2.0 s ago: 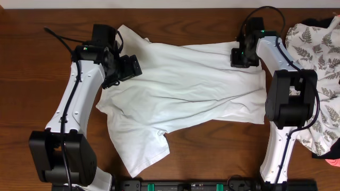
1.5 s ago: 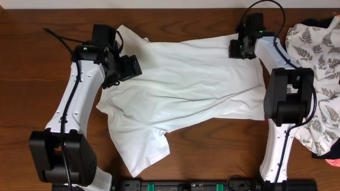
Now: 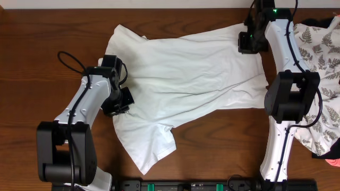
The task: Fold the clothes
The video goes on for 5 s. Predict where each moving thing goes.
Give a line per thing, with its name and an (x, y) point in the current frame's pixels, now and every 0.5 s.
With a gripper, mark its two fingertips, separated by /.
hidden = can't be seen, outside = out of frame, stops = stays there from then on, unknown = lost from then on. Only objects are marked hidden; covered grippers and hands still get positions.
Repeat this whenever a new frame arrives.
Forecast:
robot's left gripper: (125, 111)/(126, 111) (120, 115)/(121, 114) (107, 113)/(109, 111) (108, 106)/(110, 105) (109, 106)/(115, 103) (105, 104)/(119, 97) (106, 105)/(120, 97) (107, 104)/(120, 97) (107, 104)/(120, 97) (107, 105)/(120, 97) (112, 116)/(126, 107)
robot's right gripper: (243, 52)/(243, 52) (246, 62)/(247, 62) (261, 70)/(263, 70) (264, 78)/(273, 81) (269, 80)/(279, 83) (274, 79)/(288, 85) (267, 95)/(279, 99) (260, 92)/(270, 94) (262, 95)/(262, 95) (262, 95)/(262, 95) (270, 108)/(270, 108)

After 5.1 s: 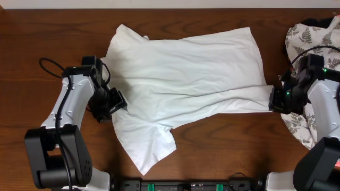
robot's left gripper: (112, 118)/(126, 110) (117, 128)/(131, 119) (120, 149)/(132, 141) (124, 148)/(128, 145) (123, 139)/(124, 138) (117, 125)/(118, 125) (109, 135)/(122, 129) (111, 138)/(124, 132) (117, 133)/(126, 128) (117, 133)/(129, 127) (125, 132)/(125, 132)

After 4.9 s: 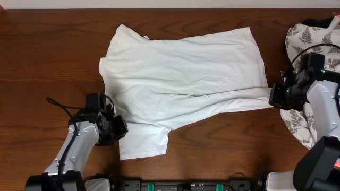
white t-shirt: (176, 84) (176, 84) (176, 84) (176, 84) (176, 84) (176, 83) (177, 79) (178, 75) (179, 74) stops
robot's left gripper: (125, 132)/(125, 132) (121, 129)/(128, 126) (111, 129)/(125, 123) (115, 129)/(123, 124) (114, 125)/(124, 119) (119, 125)/(120, 125) (116, 114)/(117, 114) (112, 100)/(112, 100) (110, 88)/(111, 87) (108, 84)/(110, 82) (110, 93)/(117, 87)
robot's right gripper: (272, 103)/(272, 103) (272, 103)/(272, 103) (272, 103)/(272, 103) (272, 103)/(272, 103) (272, 103)/(272, 103) (272, 103)/(272, 103) (272, 101)/(272, 101) (273, 98)/(273, 98) (274, 92)/(274, 92) (274, 87)/(274, 87) (274, 86)/(274, 86)

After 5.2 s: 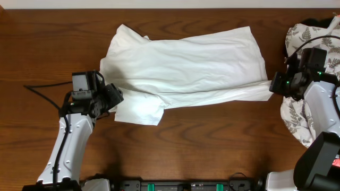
robot's left gripper: (110, 98)/(121, 92) (114, 102)/(126, 96) (119, 103)/(131, 98) (124, 103)/(127, 102) (126, 80)/(127, 80) (121, 104)/(128, 101) (107, 103)/(121, 101) (114, 102)/(126, 102) (119, 105)/(129, 105) (121, 109)/(127, 109) (122, 108)/(126, 108)

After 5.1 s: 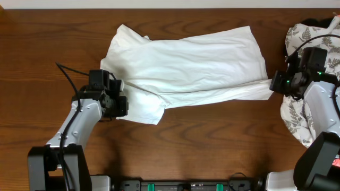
robot's left gripper: (122, 108)/(126, 108) (125, 108)/(126, 108) (122, 94)/(122, 94) (120, 85)/(121, 85) (115, 85)/(121, 85) (116, 91)/(124, 90) (122, 88)/(125, 88) (122, 88)/(123, 88) (121, 82)/(122, 82) (120, 71)/(121, 71) (118, 76)/(118, 75)

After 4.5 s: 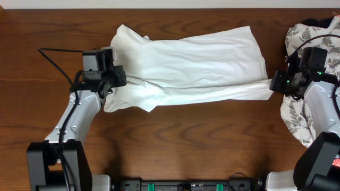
robot's left gripper: (120, 71)/(121, 71) (118, 76)/(118, 75) (132, 87)/(132, 87) (139, 90)/(144, 92) (149, 101)/(155, 105) (151, 100)/(160, 106) (151, 101)/(159, 107) (155, 104)/(155, 105) (154, 94)/(154, 94) (149, 78)/(149, 78) (150, 71)/(150, 71)

